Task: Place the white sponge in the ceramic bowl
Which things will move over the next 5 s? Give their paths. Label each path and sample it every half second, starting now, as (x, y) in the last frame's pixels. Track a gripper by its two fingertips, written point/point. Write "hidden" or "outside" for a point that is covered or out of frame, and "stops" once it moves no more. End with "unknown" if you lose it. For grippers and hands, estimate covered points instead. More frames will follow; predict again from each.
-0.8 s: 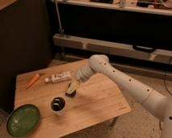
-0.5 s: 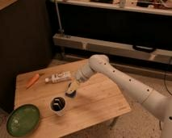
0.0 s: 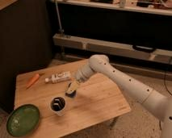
robot's right gripper: (72, 77)/(69, 92) (72, 77)/(69, 92) (72, 77)/(69, 92) (77, 74)/(69, 89) (80, 72)/(70, 86) (80, 71)/(68, 83) (78, 73)/(63, 79) (79, 74)/(62, 80) (79, 76)/(63, 81) (79, 80)/(63, 83) (77, 83)/(62, 86)

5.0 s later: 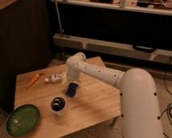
blue sponge: (72, 90) (72, 90) (72, 90) (71, 90) (71, 90) (69, 88) (59, 78) (35, 75) (16, 89) (12, 106) (18, 115)
robot's right gripper: (77, 83)/(62, 86) (77, 86)/(61, 90) (77, 90)/(61, 93) (75, 90)/(64, 92) (75, 90)/(64, 92) (71, 88)/(64, 90) (62, 77)/(55, 80) (39, 72)/(32, 77) (18, 83)/(12, 92) (8, 104)/(3, 114) (23, 112)/(19, 124)

